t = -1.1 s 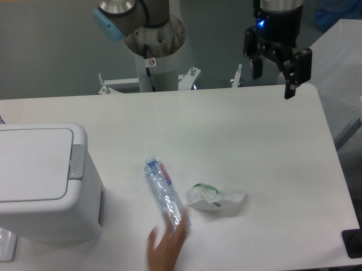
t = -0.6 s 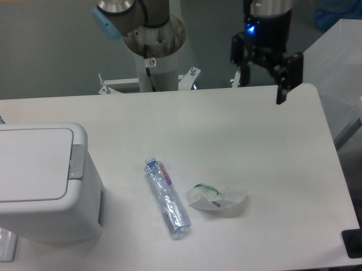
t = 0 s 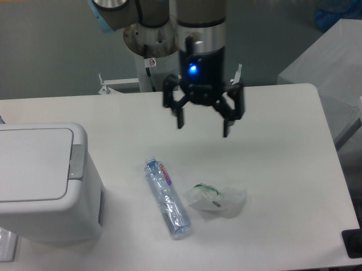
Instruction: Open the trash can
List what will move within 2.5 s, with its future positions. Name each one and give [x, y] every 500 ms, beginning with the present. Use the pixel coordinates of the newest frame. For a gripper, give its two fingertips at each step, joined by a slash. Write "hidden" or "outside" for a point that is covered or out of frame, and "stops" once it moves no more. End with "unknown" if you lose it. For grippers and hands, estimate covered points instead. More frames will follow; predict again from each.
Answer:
gripper: [225, 135]/[183, 128] [175, 153]/[129, 153] [140, 166]/[95, 165] [133, 167]/[87, 165] [129, 169]/[84, 167] [130, 170]/[85, 168]

